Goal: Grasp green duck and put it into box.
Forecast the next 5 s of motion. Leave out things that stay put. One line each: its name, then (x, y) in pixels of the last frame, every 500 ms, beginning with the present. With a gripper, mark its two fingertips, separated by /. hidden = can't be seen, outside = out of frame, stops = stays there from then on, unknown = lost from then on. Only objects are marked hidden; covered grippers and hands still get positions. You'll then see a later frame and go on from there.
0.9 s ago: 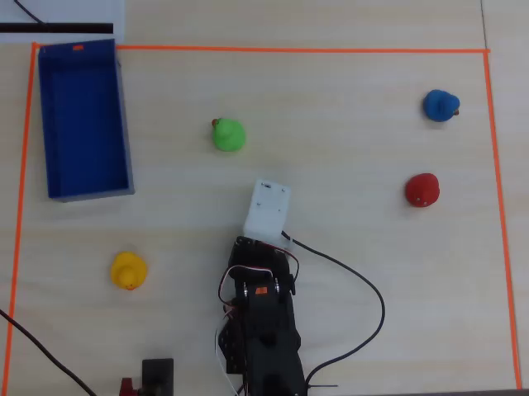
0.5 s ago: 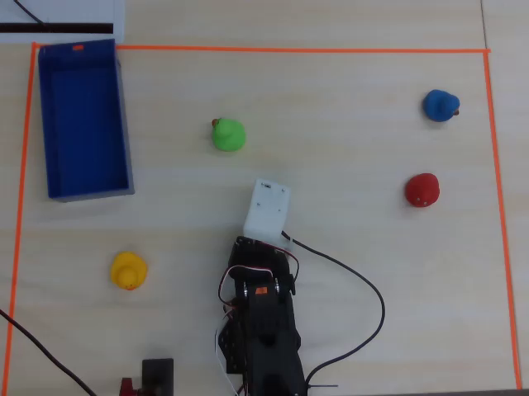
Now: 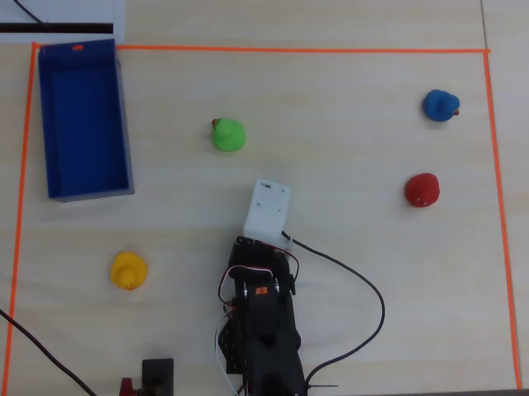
green duck: (229, 134) (229, 134) (229, 134) (229, 134) hidden (229, 134) (229, 134) (229, 134) (229, 134) (227, 134) (191, 132)
gripper: (254, 244)/(252, 243) (254, 244)/(252, 243) (254, 243)/(252, 243) (246, 201)/(218, 194) (243, 116)/(205, 100) (242, 132)/(206, 119) (234, 140)/(199, 129) (233, 134)/(198, 122) (236, 131)/(201, 119) (229, 131)/(222, 129) (205, 117)/(199, 112)

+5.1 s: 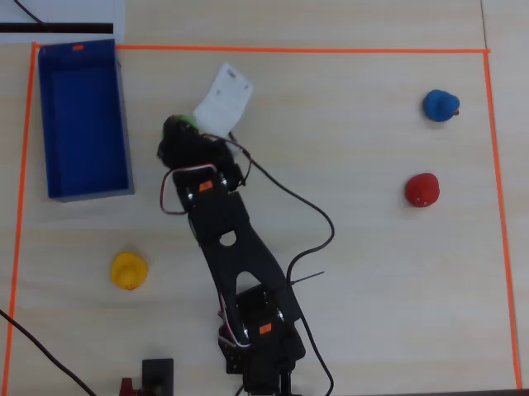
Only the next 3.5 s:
green duck: (183, 131) (111, 132) hidden hidden (79, 157) stops
gripper: (181, 130)/(175, 126) (112, 126)/(104, 122) (76, 131)/(68, 128) (97, 140)/(65, 131) (205, 120)/(205, 120) (246, 208)/(246, 208) (249, 239)/(249, 239) (252, 244)/(250, 243)

